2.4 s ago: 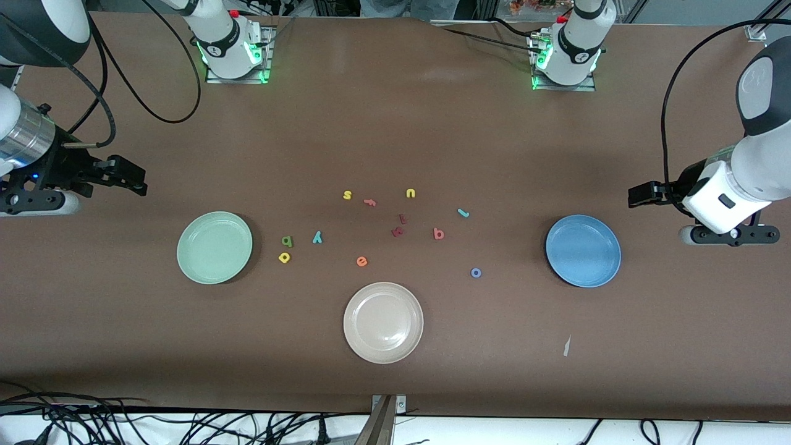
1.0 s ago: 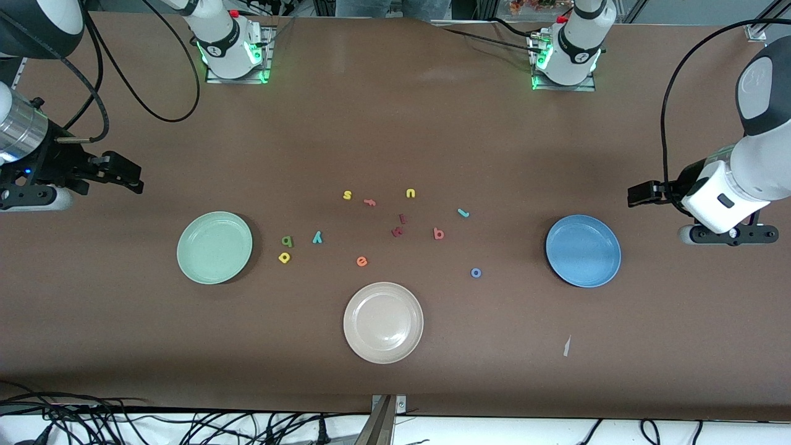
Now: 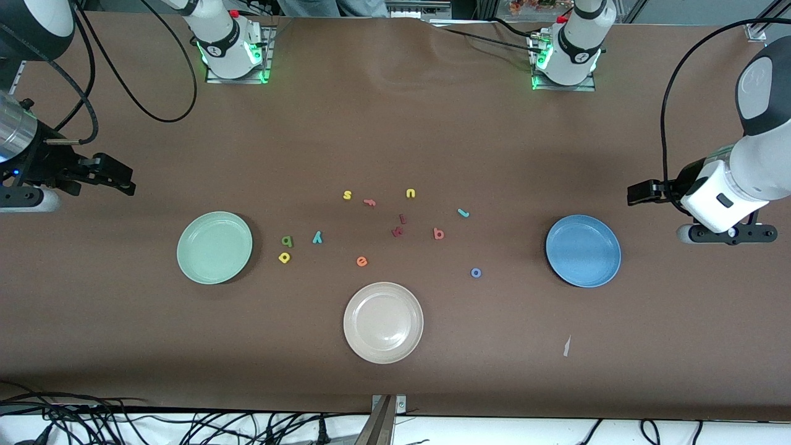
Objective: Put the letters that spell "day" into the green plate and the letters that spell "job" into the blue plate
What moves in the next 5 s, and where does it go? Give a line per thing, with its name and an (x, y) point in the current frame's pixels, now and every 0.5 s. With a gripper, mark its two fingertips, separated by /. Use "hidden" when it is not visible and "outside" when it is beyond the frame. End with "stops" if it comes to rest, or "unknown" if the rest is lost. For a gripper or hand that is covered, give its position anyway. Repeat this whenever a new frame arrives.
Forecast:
robot's right gripper: (81, 191)/(131, 191) (89, 185)/(138, 184) (88, 186)/(136, 187) (100, 194)/(147, 194) (97, 199)/(144, 200) (95, 203)/(142, 204) (94, 205)/(141, 205) (87, 206)/(135, 207) (88, 209)/(136, 207) stops

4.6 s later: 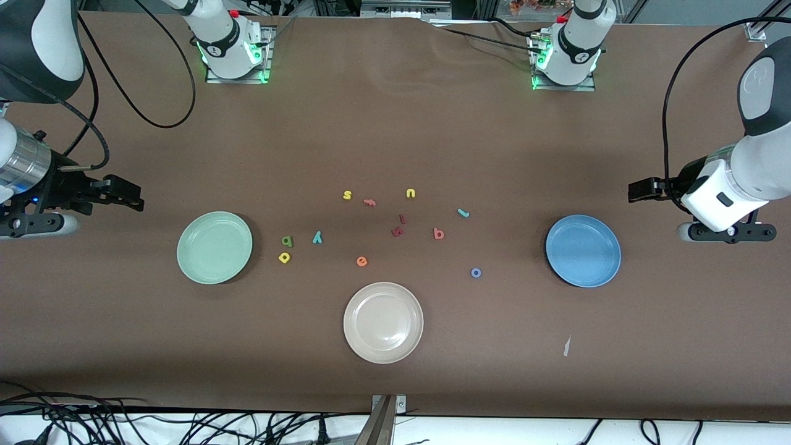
robot's left gripper: (631, 197)/(677, 197) (631, 197)/(677, 197) (631, 197)/(677, 197) (631, 197)/(677, 197) (630, 197)/(677, 197) (630, 197)/(677, 197) (630, 197)/(677, 197) (630, 197)/(677, 197) (630, 197)/(676, 197) (627, 197)/(674, 196) (575, 197)/(615, 189)
robot's right gripper: (93, 210)/(140, 206) (93, 210)/(140, 206) (93, 210)/(140, 206) (93, 210)/(140, 206) (92, 210)/(139, 206) (93, 210)/(140, 207) (96, 216)/(143, 212) (96, 220)/(143, 216) (97, 222)/(144, 218) (99, 223)/(146, 219) (120, 233)/(165, 229)

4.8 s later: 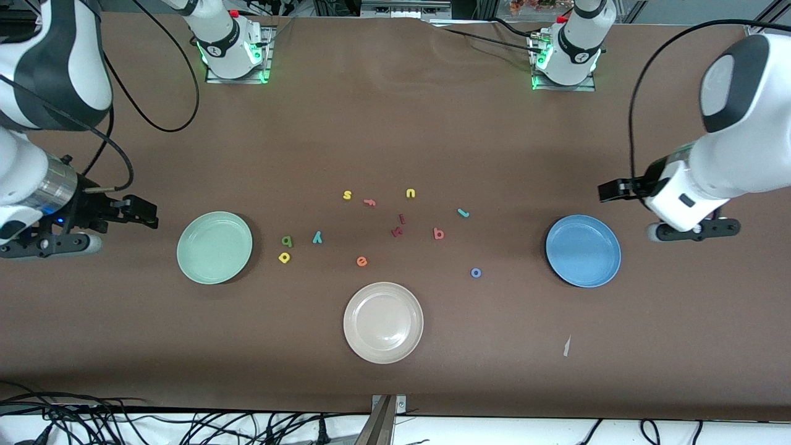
green letter d: (287, 241) (287, 241) (287, 241) (287, 241) (287, 241) hidden hidden hidden hidden hidden (227, 247)
robot's left gripper: (600, 197)/(644, 192) (532, 203)/(568, 189) (462, 228)/(491, 211) (442, 219)/(465, 202) (452, 221)/(474, 204) (456, 217)/(472, 204) (456, 215)/(470, 204) (460, 211)/(464, 208) (462, 210)/(465, 208) (536, 238)/(540, 238) (556, 246)/(566, 247)
robot's right gripper: (109, 229)/(155, 224) (130, 233)/(175, 228) (168, 242)/(210, 239) (231, 245)/(267, 240) (250, 237)/(283, 230) (260, 238)/(292, 230) (270, 241)/(296, 235) (276, 241)/(292, 237) (279, 240)/(288, 239) (233, 239)/(242, 237) (208, 241)/(224, 237)

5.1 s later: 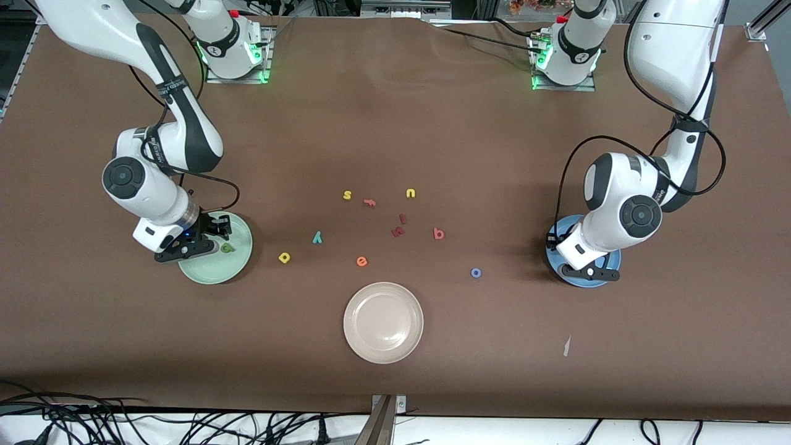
yellow letter a: (284, 257) (284, 257) (284, 257) hidden hidden hidden hidden hidden hidden hidden (229, 244)
robot's left gripper: (552, 248)/(567, 249) (495, 260)/(528, 270) (467, 272)/(498, 283) (463, 273)/(490, 282) (469, 277)/(479, 280) (471, 277)/(477, 280) (469, 266)/(496, 274) (472, 255)/(502, 264) (466, 251)/(492, 258) (469, 252)/(490, 259) (472, 254)/(488, 258)
robot's right gripper: (207, 241)/(226, 237) (258, 242)/(276, 240) (271, 252)/(288, 253) (277, 257)/(293, 259) (278, 258)/(294, 261) (274, 259)/(290, 262) (276, 258)/(291, 261) (279, 257)/(293, 260) (280, 257)/(290, 259) (259, 255)/(270, 256) (226, 241)/(239, 241)

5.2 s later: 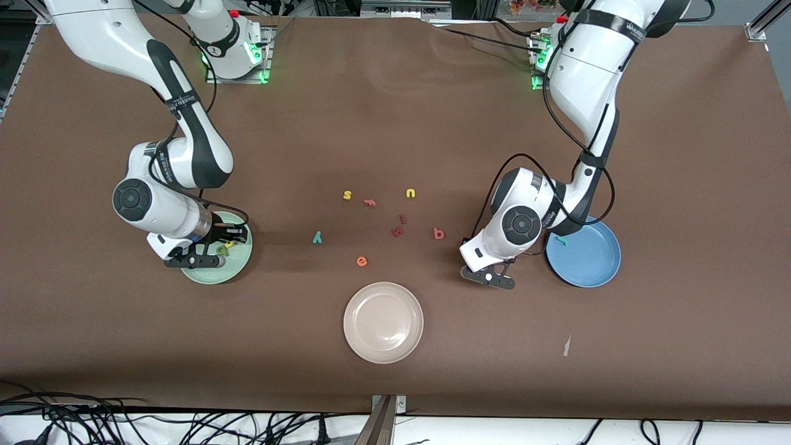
robot's left gripper: (473, 254)/(487, 258) (475, 256)/(485, 259) (476, 256)/(485, 259) (475, 257)/(484, 259) (475, 257)/(484, 260) (474, 258)/(484, 260) (474, 258)/(483, 261) (485, 261)/(495, 264) (541, 265)/(550, 269) (564, 255)/(574, 260) (561, 257)/(585, 271)
robot's right gripper: (225, 239)/(243, 239) (244, 239)/(263, 240) (290, 233)/(308, 235) (302, 235)/(320, 239) (308, 237)/(325, 241) (308, 238)/(325, 241) (308, 238)/(324, 241) (312, 239)/(324, 241) (314, 240)/(323, 241) (286, 245)/(295, 246) (214, 248)/(224, 248)

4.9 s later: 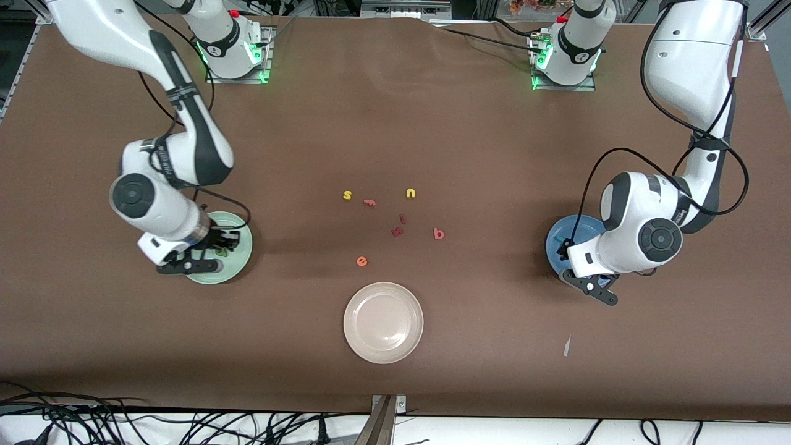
robot's left gripper: (563, 257)/(585, 270) (495, 246)/(529, 252) (444, 238)/(476, 234) (430, 233)/(457, 228) (429, 231)/(452, 226) (431, 231)/(447, 227) (434, 231)/(443, 229) (436, 232)/(441, 231) (433, 234)/(443, 231) (427, 241)/(457, 234) (433, 243)/(457, 238)
robot's right gripper: (220, 248)/(229, 248) (194, 245)/(215, 243) (176, 247)/(211, 244) (144, 224)/(184, 224) (103, 167)/(150, 166) (98, 168)/(145, 167) (100, 165)/(148, 165) (88, 160)/(137, 160) (79, 163)/(128, 164) stops

